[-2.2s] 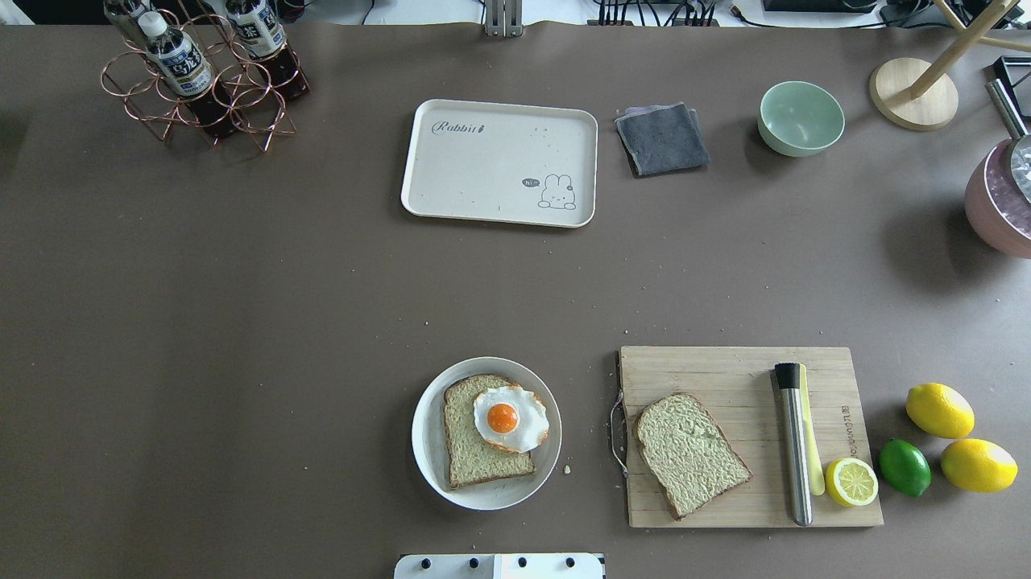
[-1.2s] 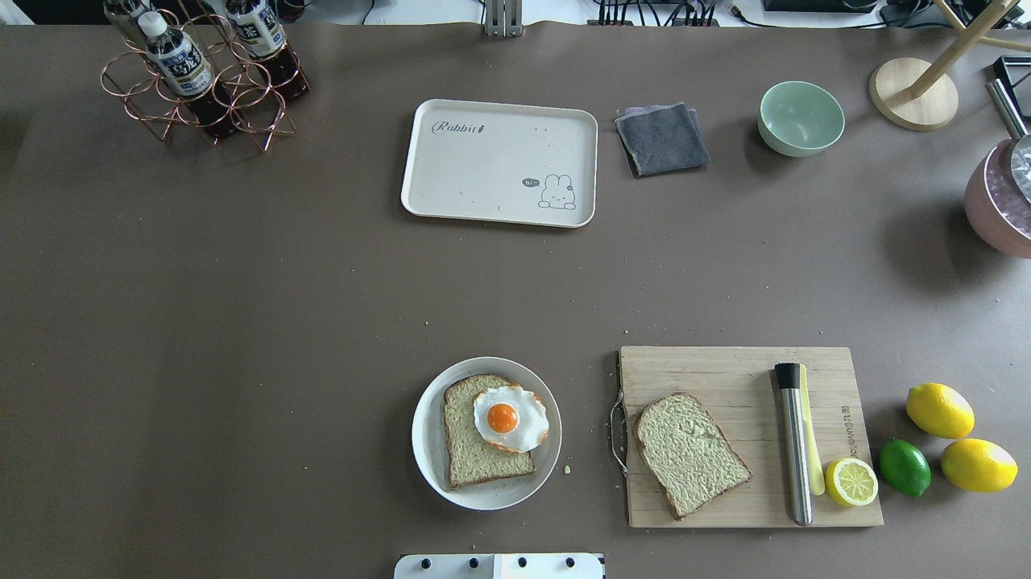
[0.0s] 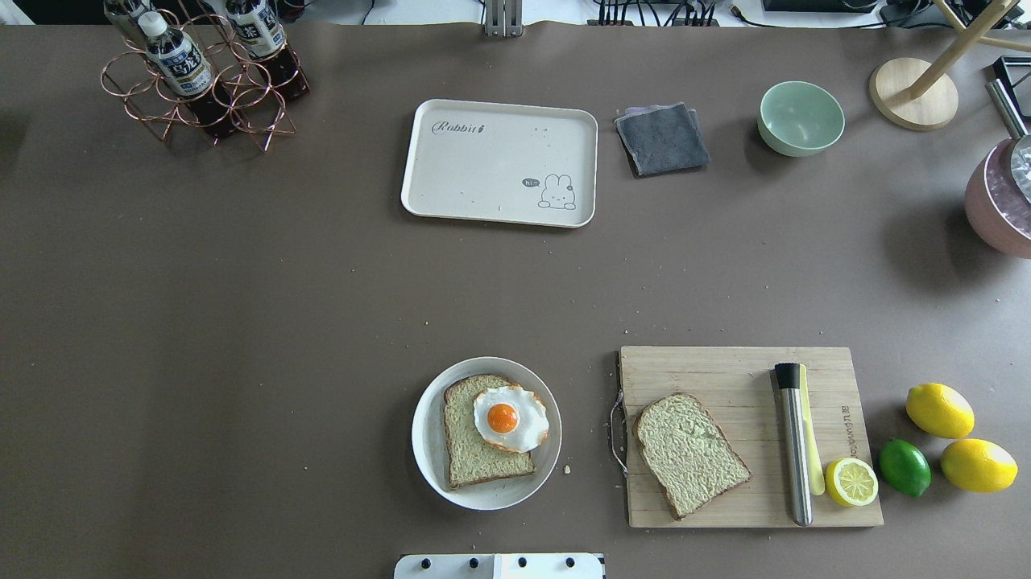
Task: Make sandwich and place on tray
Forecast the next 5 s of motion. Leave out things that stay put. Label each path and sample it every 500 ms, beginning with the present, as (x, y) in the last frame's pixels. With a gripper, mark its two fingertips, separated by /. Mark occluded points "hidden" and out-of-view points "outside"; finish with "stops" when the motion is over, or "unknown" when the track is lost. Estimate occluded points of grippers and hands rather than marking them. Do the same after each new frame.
robot's left gripper: outside outside outside outside outside outside outside outside outside (49, 216)/(105, 198) (139, 235)/(195, 214)
robot's right gripper: outside outside outside outside outside outside outside outside outside (969, 183)/(1029, 175) (853, 223)/(915, 221)

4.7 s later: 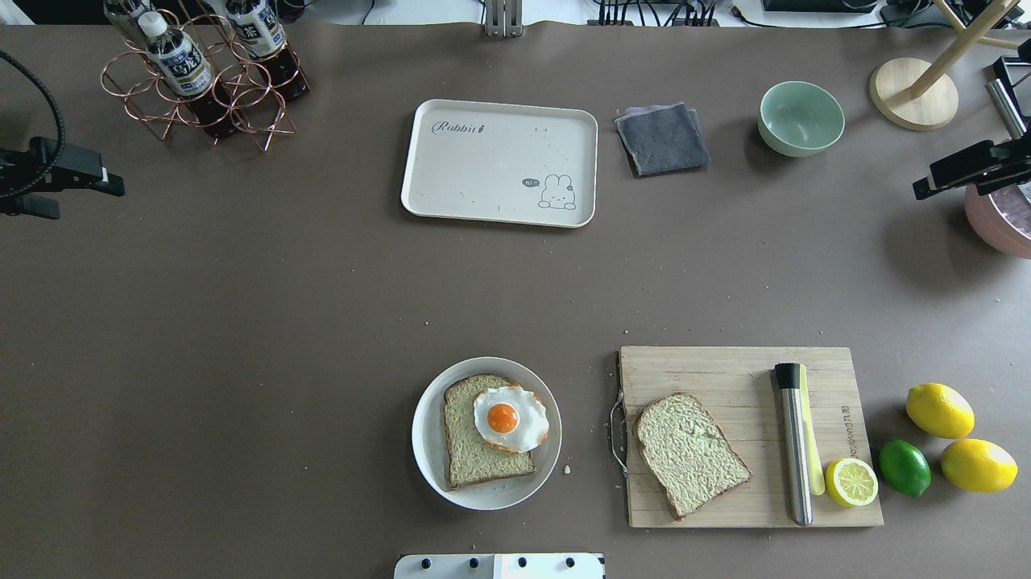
plain bread slice: (689, 454) (689, 454) (689, 454) (689, 454) (689, 454) (689, 454) (689, 454) (689, 454) (691, 454) (685, 442) (689, 403)
robot's left gripper: (84, 219)/(139, 199) (154, 240)/(210, 219) (162, 241)/(218, 219) (169, 232)/(226, 209) (168, 230)/(226, 207) (168, 229)/(226, 207) (168, 229)/(226, 206) (169, 229)/(227, 206) (170, 229)/(227, 206) (171, 228)/(229, 205) (178, 222)/(236, 199)
robot's right gripper: (921, 192)/(983, 187) (819, 242)/(882, 241) (724, 309)/(785, 306) (679, 375)/(737, 362) (671, 403)/(725, 386) (681, 413)/(734, 395) (695, 421)/(739, 406) (697, 423)/(726, 414) (703, 424)/(718, 419) (705, 419)/(709, 417) (717, 377)/(720, 376)

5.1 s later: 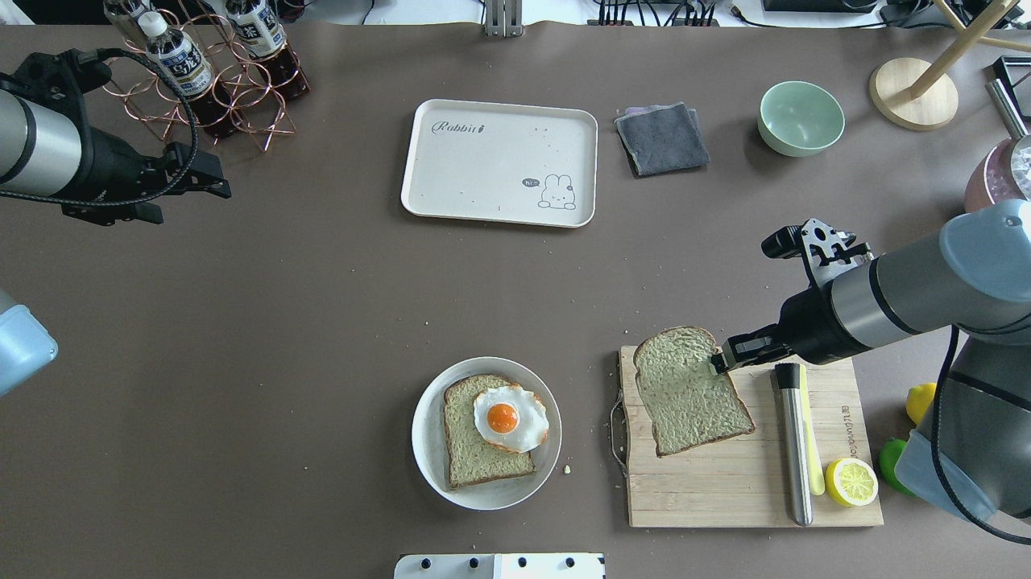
plain bread slice: (691, 391) (593, 359) (516, 413) (494, 425) stops
robot's left gripper: (179, 221)/(237, 198) (180, 220)/(238, 198) (179, 221)/(238, 198) (179, 221)/(237, 199) (180, 221)/(239, 198) (191, 215)/(250, 193) (262, 258)/(319, 234) (349, 357)/(405, 335) (377, 407)/(425, 392) (397, 440)/(434, 428) (405, 448)/(435, 439)
robot's right gripper: (713, 366)/(717, 365) (621, 338)/(624, 338) (549, 392)/(551, 392) (528, 407)/(530, 407) (518, 397)/(536, 396) (529, 340)/(580, 342) (634, 247)/(688, 258) (744, 208)/(795, 221) (773, 206)/(825, 220) stops

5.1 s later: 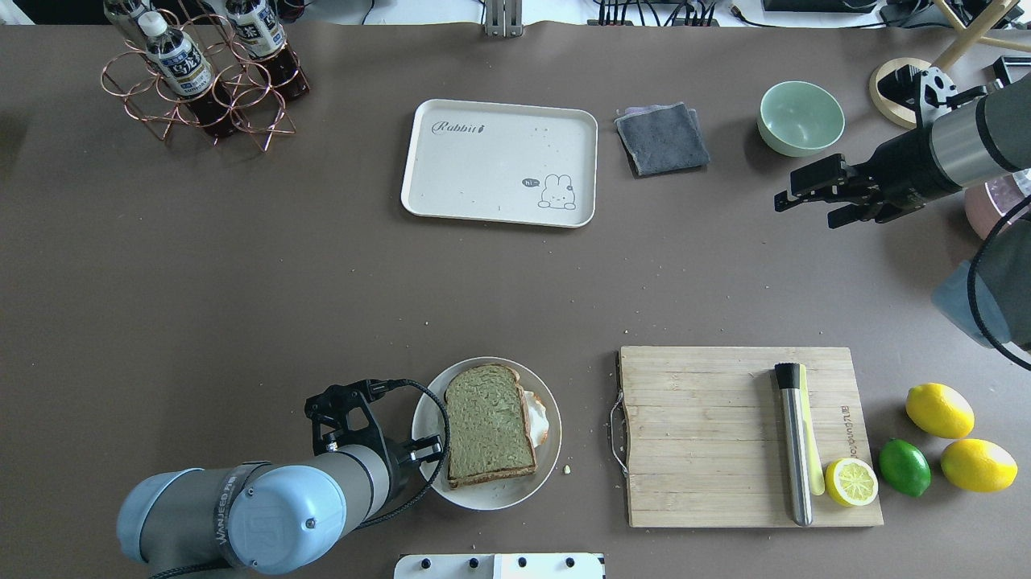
plain bread slice: (488, 423) (498, 409) (507, 395) (502, 292) (498, 183) (498, 137) (497, 141) (503, 147) stops
white round plate: (487, 434) (495, 420) (504, 406) (499, 304) (493, 196) (494, 145) (494, 148) (500, 155) stops
plain bread slice: (488, 433) (497, 418) (505, 404) (502, 304) (498, 195) (498, 146) (497, 150) (503, 156) stops
fried egg: (511, 418) (519, 403) (528, 388) (523, 284) (512, 177) (509, 129) (508, 134) (513, 140) stops
robot's left gripper: (409, 448)/(436, 439) (432, 440)/(440, 437) (437, 418)/(438, 418) (431, 323)/(432, 323) (438, 230)/(439, 229) (449, 187)/(450, 186) (453, 191)/(454, 190) (448, 195)/(458, 184) (413, 186)/(451, 149) (295, 201)/(349, 170) (130, 169)/(199, 154)
robot's right gripper: (776, 207)/(828, 220) (776, 206)/(828, 219) (776, 206)/(828, 219) (778, 207)/(829, 221) (778, 207)/(830, 221) (776, 207)/(828, 221) (774, 209)/(826, 223) (772, 209)/(824, 223) (771, 205)/(823, 219) (814, 178)/(868, 193) (930, 162)/(995, 154)

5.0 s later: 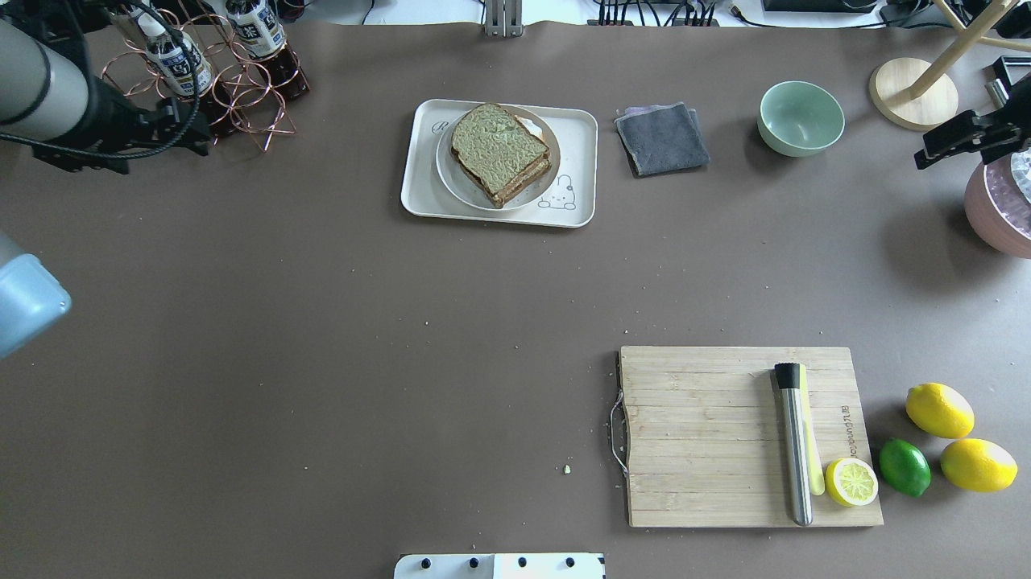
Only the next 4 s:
robot's left gripper: (144, 173)/(212, 157) outside outside outside outside outside outside outside outside
robot's right gripper: (920, 162)/(985, 156) outside outside outside outside outside outside outside outside

